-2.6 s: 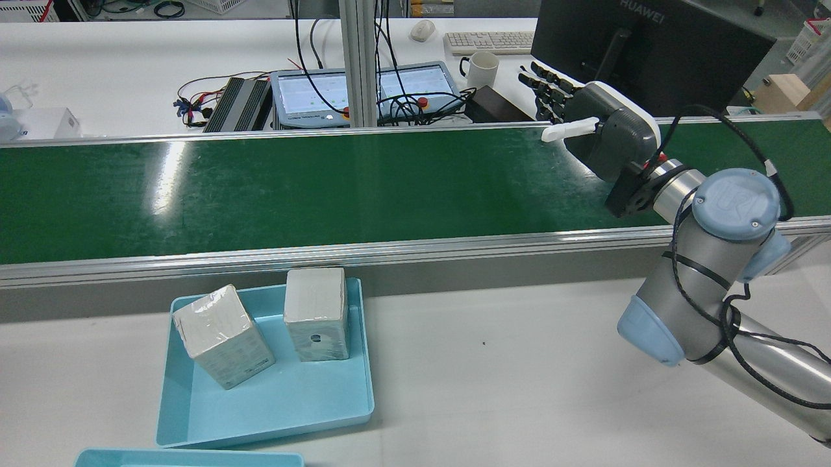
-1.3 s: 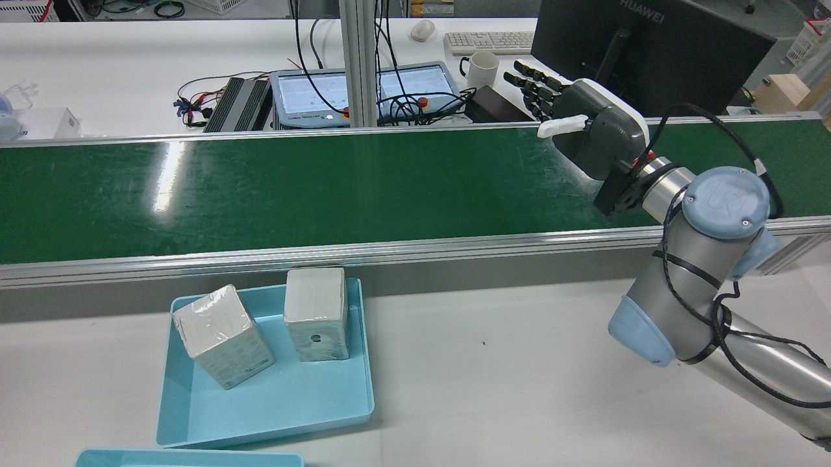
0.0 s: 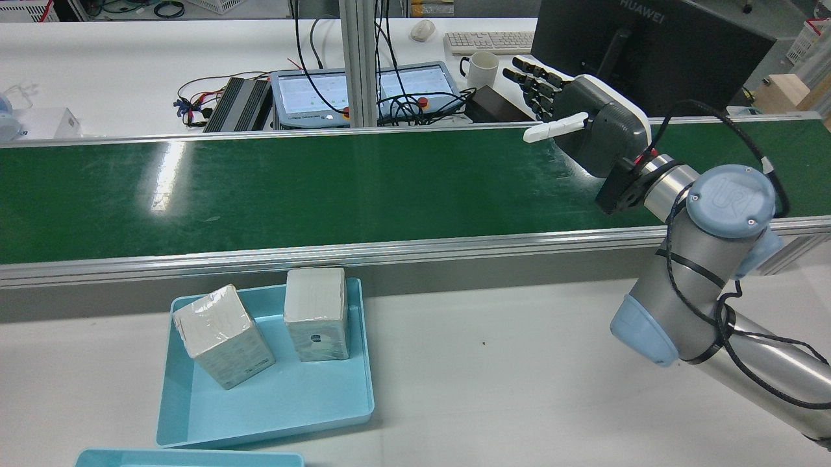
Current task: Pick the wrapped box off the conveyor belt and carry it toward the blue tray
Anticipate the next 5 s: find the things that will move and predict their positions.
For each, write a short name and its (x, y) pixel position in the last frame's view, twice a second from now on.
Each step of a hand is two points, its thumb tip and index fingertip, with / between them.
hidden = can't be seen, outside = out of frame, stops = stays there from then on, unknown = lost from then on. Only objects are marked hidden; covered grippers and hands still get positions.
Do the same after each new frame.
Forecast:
plastic-wrapped white box: hidden hidden hidden hidden (10, 158) (29, 157) (51, 156) (72, 154) (96, 153) (123, 152) (149, 150)
five-fingered robot hand: (525, 136)/(503, 71) (526, 136)/(503, 71) (527, 135)/(502, 72) (528, 134)/(502, 72) (530, 132)/(501, 73) (528, 133)/(499, 74) (526, 134)/(498, 75) (525, 135)/(495, 77) (522, 138)/(492, 81) (519, 143)/(487, 85) (517, 145)/(484, 86)

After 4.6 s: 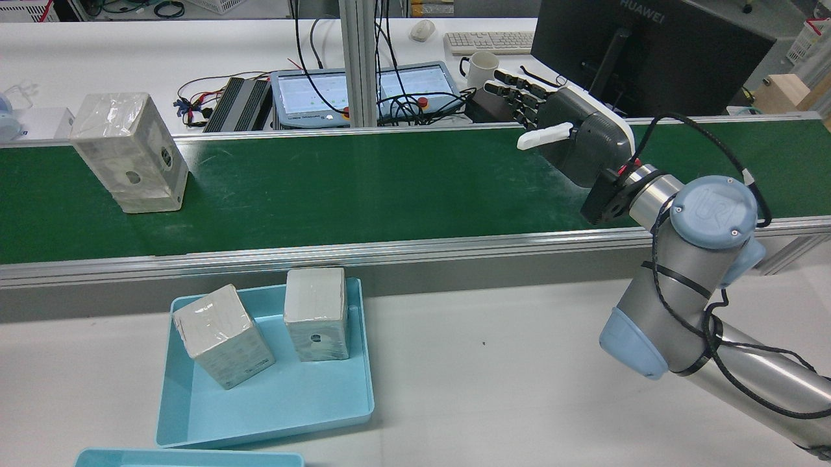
plastic-wrapped white box: (130, 152) (156, 150) (182, 149) (208, 147) (234, 146) (259, 145) (284, 144) (309, 144) (333, 143) (358, 142) (377, 139)
five-fingered robot hand: (518, 144)/(486, 86) (516, 145)/(483, 87) (513, 147)/(482, 89) (512, 149)/(481, 91) (504, 151)/(475, 92) (489, 152)/(464, 91) (474, 153)/(453, 91) (458, 157)/(441, 94) (442, 166)/(428, 103) (426, 174)/(415, 111) (412, 176)/(405, 114)

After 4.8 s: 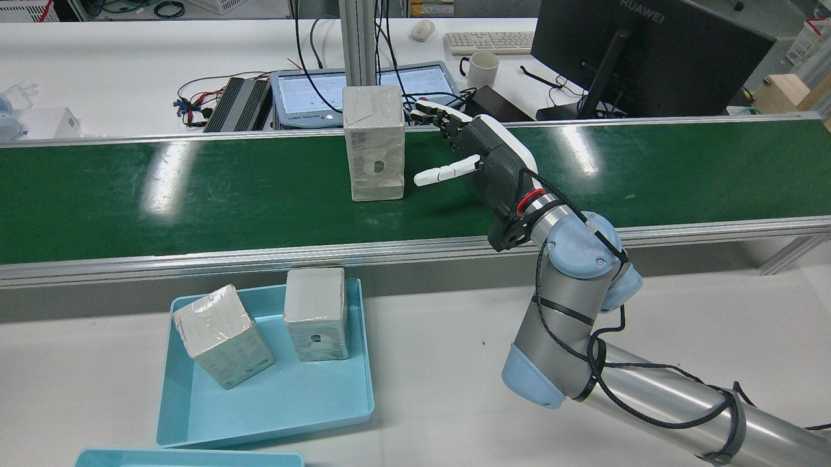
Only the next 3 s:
plastic-wrapped white box: (374, 141) (382, 134) (391, 127) (399, 120) (365, 182) (326, 250) (290, 315)
five-fingered robot hand: (415, 180)/(406, 117) (407, 168)/(402, 109) (398, 156)/(398, 102) (389, 144)/(394, 94) (357, 209)/(357, 144) (323, 281)/(318, 200) (291, 350)/(280, 253)

